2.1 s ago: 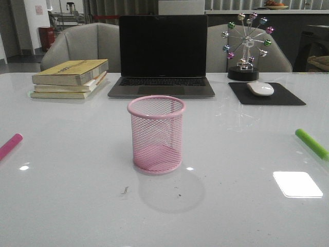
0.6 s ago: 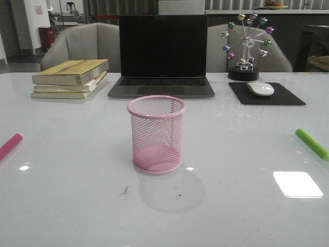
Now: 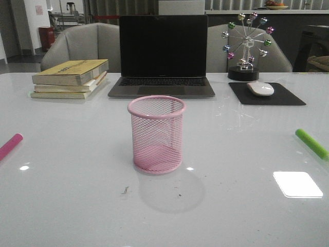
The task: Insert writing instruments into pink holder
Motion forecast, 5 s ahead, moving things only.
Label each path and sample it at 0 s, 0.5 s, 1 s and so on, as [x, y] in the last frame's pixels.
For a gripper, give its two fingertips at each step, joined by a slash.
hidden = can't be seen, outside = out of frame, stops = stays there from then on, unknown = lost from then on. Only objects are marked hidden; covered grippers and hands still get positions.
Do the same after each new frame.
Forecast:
green marker: [317, 148] [317, 148] [317, 148] [317, 148] [317, 149] [318, 150] [317, 149] [252, 91] [195, 58] [165, 111] [156, 123]
robot's right gripper: outside outside outside outside [314, 132]/outside [295, 144]/[320, 144] [299, 144]/[315, 145] [268, 68]/[284, 68] outside [143, 80]/[160, 77] [155, 33]/[185, 32]

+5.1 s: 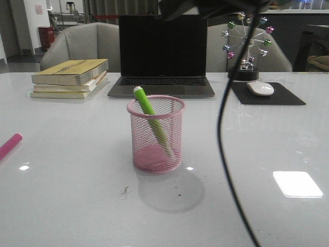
pink marker: [5, 150] [5, 150] [5, 150] [5, 150] [5, 150] [5, 150] [4, 151] [3, 140] [44, 94] [118, 66] [157, 81]
robot's left gripper: outside outside outside outside outside/[19, 136] [3, 144]/[27, 144] [3, 149]/[22, 150] [6, 146]/[18, 147] [40, 64]/[51, 64] [130, 8]/[142, 6] [165, 64]/[177, 64]
robot's right gripper: [172, 14]/[204, 14] outside outside stops

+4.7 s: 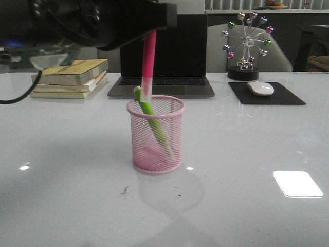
pink marker: [149, 61] [162, 94] [162, 126] stops
robot's left gripper: [150, 26]/[162, 24] [167, 73]/[180, 73] [158, 37]/[182, 39] outside outside outside outside outside outside stops

